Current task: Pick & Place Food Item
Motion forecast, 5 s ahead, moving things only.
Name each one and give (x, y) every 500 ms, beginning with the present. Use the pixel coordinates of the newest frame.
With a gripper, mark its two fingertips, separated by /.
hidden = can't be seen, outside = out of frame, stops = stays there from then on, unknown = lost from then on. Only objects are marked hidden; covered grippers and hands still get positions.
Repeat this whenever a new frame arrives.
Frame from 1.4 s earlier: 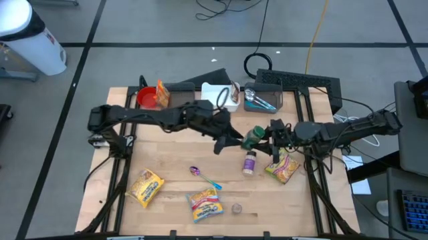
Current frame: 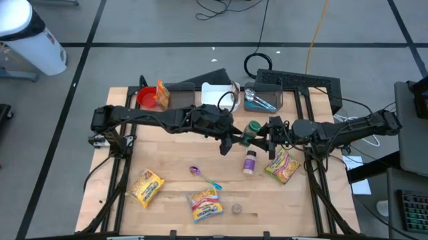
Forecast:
green-lidded spice jar: (250, 133) (249, 133) (248, 132) (246, 131) (236, 130) (224, 127) (224, 117) stops
robot's left gripper: (242, 131)/(244, 137) (242, 133)/(244, 140) (246, 130)/(248, 140) (246, 133)/(247, 141) (240, 131)/(240, 139) (222, 128)/(221, 136) (222, 119)/(222, 127) stops
robot's right gripper: (248, 142)/(248, 135) (248, 142)/(248, 135) (247, 139)/(246, 132) (246, 140)/(245, 133) (248, 129)/(247, 121) (248, 111)/(249, 103) (241, 115)/(238, 105) (234, 112)/(231, 104) (228, 115)/(225, 106) (239, 89)/(238, 84) (240, 85)/(240, 85)

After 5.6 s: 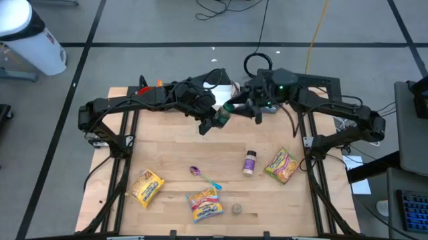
green-lidded spice jar: (223, 115) (225, 114) (226, 113) (224, 118) (223, 121) (223, 124) (223, 122) (225, 107) (228, 89) (224, 79) (217, 77)
robot's left gripper: (221, 117)/(222, 124) (220, 117)/(222, 124) (224, 116)/(225, 124) (221, 121)/(222, 129) (221, 125)/(221, 132) (220, 127)/(221, 134) (221, 126)/(222, 132) (224, 114)/(226, 126) (216, 100)/(217, 110) (195, 84)/(194, 96) (187, 94)/(185, 105)
robot's right gripper: (230, 110)/(228, 102) (227, 113)/(226, 102) (225, 112)/(226, 100) (227, 116)/(224, 107) (227, 121)/(224, 113) (225, 123)/(223, 116) (225, 121)/(222, 115) (225, 120)/(222, 114) (230, 93)/(230, 87) (226, 70)/(228, 65) (214, 77)/(217, 72)

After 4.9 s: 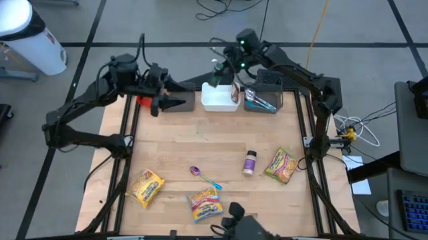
green-lidded spice jar: (217, 75) (218, 83) (217, 87) (215, 87) (213, 87) (212, 90) stops
robot's left gripper: (189, 91)/(186, 102) (188, 103)/(186, 111) (190, 100)/(189, 108) (189, 95)/(190, 103) (189, 95)/(190, 103) (189, 95)/(190, 103) (189, 95)/(190, 103) (189, 95)/(190, 103) (189, 95)/(190, 103) (194, 100)/(195, 107) (197, 101)/(197, 108)
robot's right gripper: (215, 73)/(218, 68) (214, 86)/(218, 81) (216, 88)/(219, 83) (215, 88)/(219, 83) (209, 87)/(212, 81) (207, 94)/(211, 89) (206, 90)/(210, 85) (207, 89)/(211, 84) (208, 90)/(211, 84) (208, 92)/(213, 86) (205, 88)/(210, 81)

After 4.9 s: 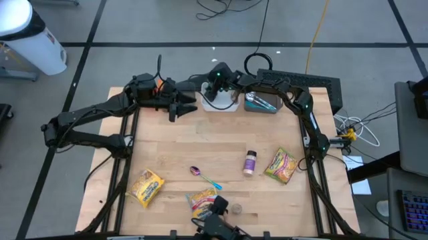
robot's left gripper: (197, 101)/(197, 108) (196, 99)/(197, 107) (180, 100)/(180, 107) (170, 122)/(170, 131) (177, 148)/(177, 154) (181, 160)/(184, 162) (179, 177)/(185, 181) (159, 168)/(161, 178) (147, 169)/(146, 178) (152, 170)/(151, 179) (153, 171)/(152, 180)
robot's right gripper: (205, 88)/(211, 82) (205, 81)/(211, 73) (211, 77)/(218, 70) (200, 116)/(203, 110) (203, 126)/(205, 121) (207, 151)/(204, 143) (220, 171)/(217, 160) (218, 164)/(217, 154) (214, 147)/(214, 138) (214, 140)/(214, 131) (214, 142)/(214, 133)

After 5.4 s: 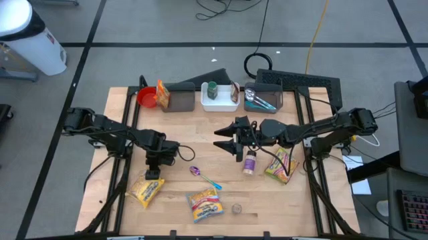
yellow ramen packet: (145, 187) (146, 187) (157, 179) (169, 171) (169, 171) (169, 171) (169, 171) (169, 171) (171, 168) (179, 157) (187, 145)
robot's left gripper: (153, 173)/(152, 179) (152, 176)/(152, 176) (158, 171)/(158, 171) (170, 157)/(170, 157) (171, 152)/(171, 153) (173, 151)/(172, 156) (177, 156)/(175, 161) (179, 158)/(178, 164) (177, 162)/(177, 163) (177, 161)/(177, 161) (181, 148)/(181, 149)

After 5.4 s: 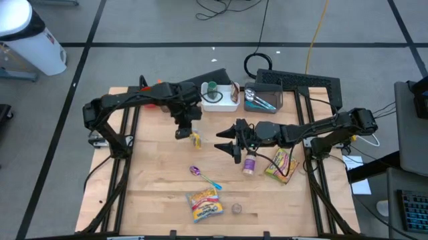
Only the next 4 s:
yellow ramen packet: (194, 136) (204, 131) (212, 134) stops
robot's left gripper: (189, 135)/(189, 135) (202, 125)/(202, 125) (210, 126)/(210, 126) (211, 127)/(211, 127) (211, 127)/(211, 127) (212, 124)/(212, 127) (211, 122)/(210, 129) (209, 124)/(208, 132) (209, 125)/(207, 133)
robot's right gripper: (215, 145)/(216, 135) (217, 131)/(223, 121) (215, 126)/(219, 117) (215, 128)/(217, 122) (216, 125)/(216, 125) (216, 128)/(216, 128) stops

